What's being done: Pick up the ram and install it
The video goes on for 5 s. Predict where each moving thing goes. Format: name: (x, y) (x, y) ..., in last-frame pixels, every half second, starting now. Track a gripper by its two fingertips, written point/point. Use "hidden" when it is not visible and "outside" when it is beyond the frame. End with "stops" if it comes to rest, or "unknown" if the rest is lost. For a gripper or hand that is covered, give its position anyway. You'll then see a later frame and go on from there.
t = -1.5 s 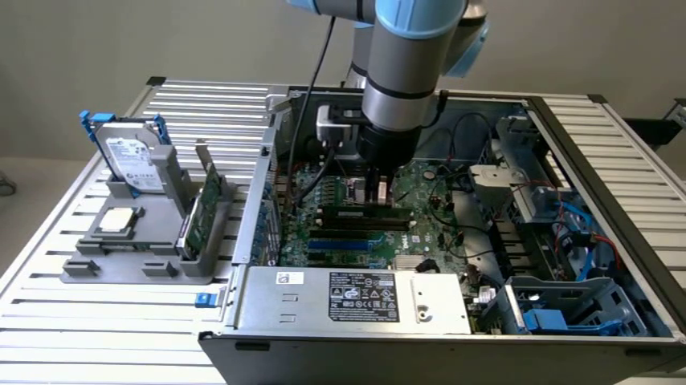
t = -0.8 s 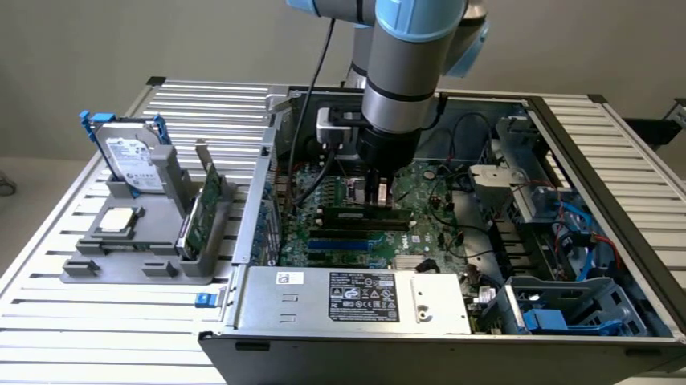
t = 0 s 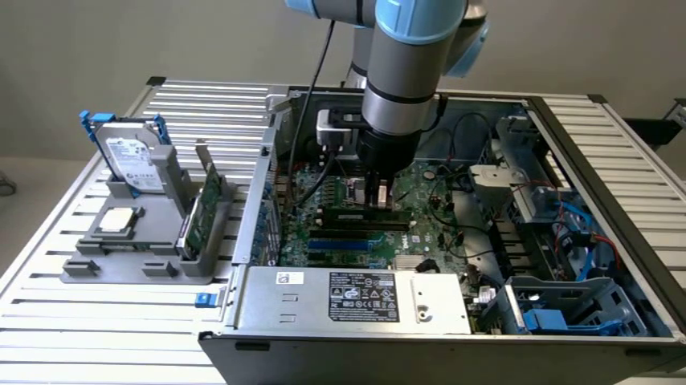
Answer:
gripper: (369, 214)/(369, 216) (368, 214)/(369, 216) (368, 214)/(368, 217) (368, 215)/(368, 217) (368, 215)/(368, 217) (368, 215)/(368, 217) (368, 216)/(368, 218) (368, 211)/(368, 222) (368, 203)/(368, 221) (367, 196)/(368, 214) (368, 194)/(368, 212)

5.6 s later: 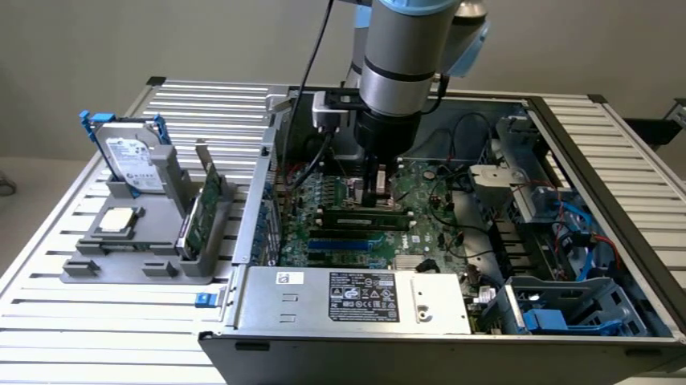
gripper: (368, 201)/(368, 205) (368, 203)/(368, 203) (368, 203)/(368, 203) (368, 202)/(368, 203) (365, 204)/(365, 204) (364, 208)/(364, 208) (361, 211)/(361, 211) stops

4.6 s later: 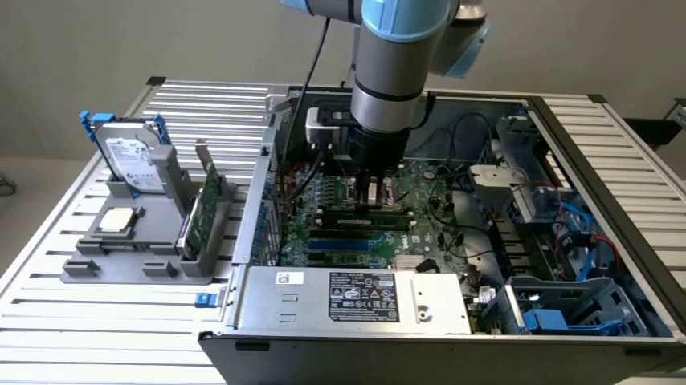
gripper: (361, 211)/(361, 212) (360, 213)/(360, 213) (360, 213)/(360, 214) (361, 207)/(361, 207) (365, 205)/(365, 205) (372, 203)/(372, 204) stops

